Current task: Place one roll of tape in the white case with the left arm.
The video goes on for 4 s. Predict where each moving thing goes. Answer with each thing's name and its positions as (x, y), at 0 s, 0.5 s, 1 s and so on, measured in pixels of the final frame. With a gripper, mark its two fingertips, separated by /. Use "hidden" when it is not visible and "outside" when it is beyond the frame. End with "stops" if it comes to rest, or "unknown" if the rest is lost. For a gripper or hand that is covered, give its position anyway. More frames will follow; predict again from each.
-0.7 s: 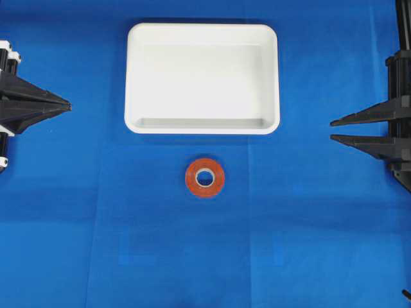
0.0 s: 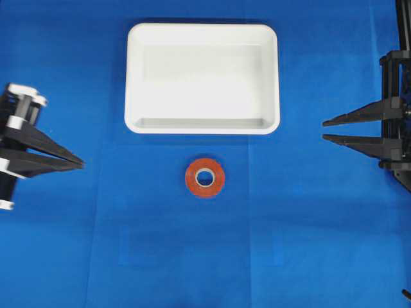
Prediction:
orange tape roll: (205, 178) (205, 178) (205, 178) (205, 178) (204, 179) (207, 171) (204, 108) (200, 89) (196, 82)
left gripper: (84, 163)/(83, 167) (145, 174)/(142, 194) (206, 184)/(199, 221) (205, 180)/(200, 215) (204, 182)/(201, 203) (207, 176)/(204, 192) (205, 113)/(206, 130) (201, 93)/(205, 112) (197, 85)/(202, 107)
right gripper: (322, 124)/(322, 137) (319, 125)/(319, 138) (315, 127)/(315, 139) (312, 128)/(312, 140) (311, 129)/(311, 141) (311, 130)/(311, 142) (308, 131)/(308, 143) stops

